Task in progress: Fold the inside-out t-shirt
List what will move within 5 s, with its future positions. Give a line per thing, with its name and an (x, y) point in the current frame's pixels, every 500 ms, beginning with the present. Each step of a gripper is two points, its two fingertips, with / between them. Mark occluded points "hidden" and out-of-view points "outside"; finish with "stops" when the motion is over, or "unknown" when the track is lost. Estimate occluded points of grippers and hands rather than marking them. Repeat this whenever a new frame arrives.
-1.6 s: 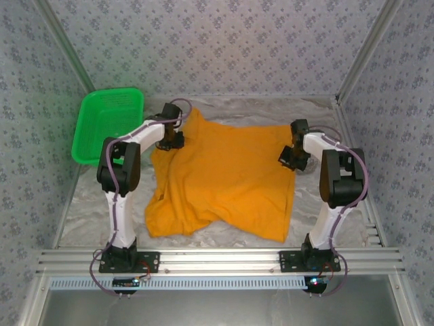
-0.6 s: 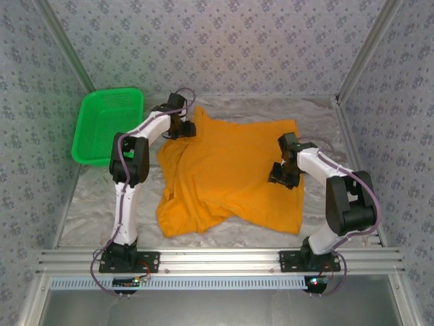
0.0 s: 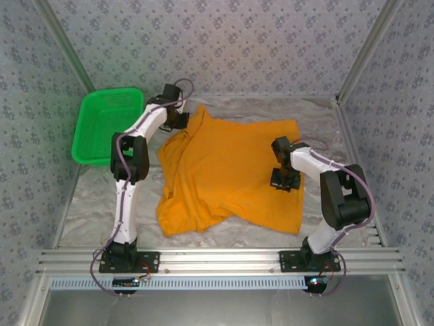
orange t-shirt: (231, 173) (223, 164) (215, 155) (233, 162) (252, 170) (252, 170) (252, 169) (250, 167) (244, 162) (242, 159) (242, 159)
robot's left gripper: (182, 126)/(182, 126) (155, 98)/(172, 103) (164, 124)/(182, 122) (172, 130)/(189, 127) (173, 132)/(189, 129) (176, 137)/(182, 136) (166, 116)/(172, 116) (179, 135)/(190, 134) (180, 131)/(190, 130) (179, 134)/(191, 133) (184, 192)/(196, 192)
robot's right gripper: (282, 190)/(282, 190) (284, 192)/(289, 193) (253, 191)/(264, 195) (287, 204)/(287, 204) (318, 163)/(327, 170) (287, 180)/(294, 184) (292, 187)/(296, 189) (261, 193)/(269, 194) (232, 211)/(239, 210) (217, 202)/(225, 197) (241, 226)/(236, 212)

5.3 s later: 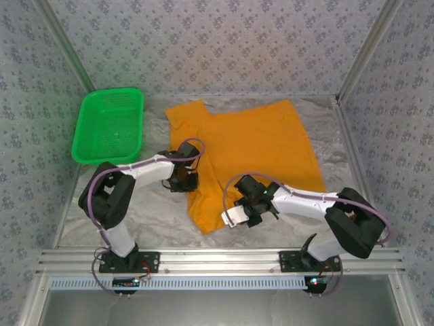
robot's left gripper: (190, 190)/(190, 190) (177, 184)/(184, 183) (193, 204)/(203, 205) (199, 211)/(209, 212) (195, 199)/(195, 199) (167, 204)/(178, 201) (174, 193)/(184, 191) (181, 184)/(188, 183) (177, 171)/(184, 172) (202, 181)/(211, 188) (206, 222)/(214, 235)
robot's right gripper: (238, 219)/(238, 219) (232, 183)/(234, 176) (234, 197)/(233, 187) (236, 198)/(234, 189) (236, 199)/(236, 198) (237, 229)/(233, 221) (251, 181)/(256, 173) (292, 170)/(296, 173) (301, 158)/(307, 162) (320, 171)/(332, 184) (308, 186)/(318, 200)

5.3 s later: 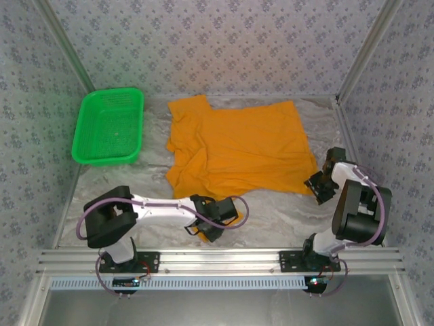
orange t-shirt: (238, 156) (239, 158) (241, 173) (251, 178) (251, 177) (249, 175) (248, 173) (246, 171) (243, 172) (240, 176) (238, 180)
robot's left gripper: (211, 228)/(215, 232) (207, 229)/(207, 229) (208, 244)/(208, 244) (209, 189)/(209, 189) (185, 157)/(196, 163) (204, 218)/(212, 221) (194, 216)/(199, 219) (183, 211)/(191, 214) (194, 217)/(201, 218) (155, 204)/(164, 201) (174, 146)/(187, 142)
robot's right gripper: (308, 189)/(315, 199) (320, 197)/(320, 197) (334, 204)/(335, 205) (334, 188)/(334, 189) (319, 170)/(329, 186) (294, 197)/(303, 204) (306, 189)/(312, 195) (302, 179)/(312, 188) (293, 188)/(297, 191) (276, 207)/(286, 214) (306, 154)/(317, 164)

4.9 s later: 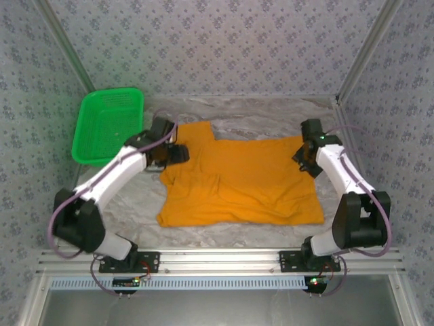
orange t-shirt: (238, 180) (238, 180) (238, 180) (238, 179) (238, 178) (241, 190) (242, 194) (242, 190) (241, 182) (241, 175) (241, 175)
robot's left gripper: (171, 160)/(184, 157) (175, 125)/(187, 122) (171, 133)/(184, 129) (185, 128)/(185, 128) (188, 116)/(188, 116) (201, 153)/(201, 153) (163, 178)/(183, 188) (170, 174)/(187, 171) (169, 179)/(176, 177) (170, 156)/(181, 156) (199, 156)/(212, 163)
robot's right gripper: (300, 162)/(311, 171) (312, 137)/(323, 148) (299, 138)/(309, 147) (295, 138)/(295, 138) (298, 132)/(299, 132) (305, 166)/(305, 167) (301, 176)/(312, 184) (282, 166)/(295, 172) (298, 174)/(303, 178) (297, 149)/(304, 156) (297, 157)/(310, 163)

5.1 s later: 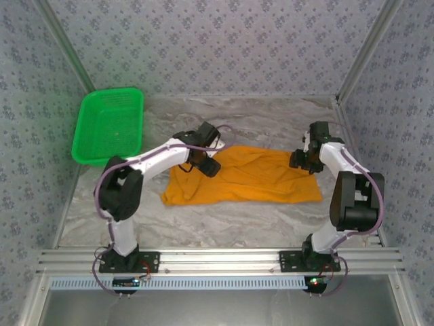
robot's left gripper: (201, 161)/(213, 170) (204, 167)/(204, 167) (202, 156)/(202, 156) (205, 167)/(205, 167) (205, 183)/(209, 189) (176, 160)/(185, 161) (173, 160)/(179, 160) (175, 143)/(179, 143) (162, 159)/(171, 156) (173, 200)/(177, 198) (168, 204)/(175, 201)
robot's right gripper: (294, 165)/(307, 167) (304, 165)/(304, 165) (307, 138)/(307, 138) (300, 123)/(300, 123) (314, 154)/(319, 153) (266, 155)/(273, 147) (214, 189)/(210, 175) (206, 176)/(206, 175) (194, 160)/(193, 148) (192, 148)/(193, 144) (196, 136)/(199, 130)

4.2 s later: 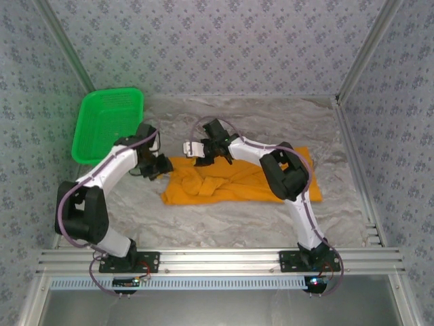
orange t-shirt: (244, 177) (242, 174) (239, 171) stops
robot's left gripper: (163, 176)/(170, 172) (171, 205)/(174, 204) (165, 191)/(174, 187) (166, 186)/(168, 185) (166, 186)/(167, 186) (164, 185)/(171, 181) (178, 178)/(184, 174) (176, 177)/(183, 171) (186, 173)/(193, 167) (193, 169)/(193, 169) (172, 165)/(172, 165)
robot's right gripper: (193, 162)/(193, 152) (193, 139)/(195, 134) (193, 143)/(196, 135) (181, 150)/(181, 142) (188, 133)/(190, 128) (198, 150)/(198, 142) (199, 172)/(196, 163) (196, 141)/(196, 140) (199, 144)/(199, 143) (199, 142)/(199, 142) (203, 168)/(203, 161)

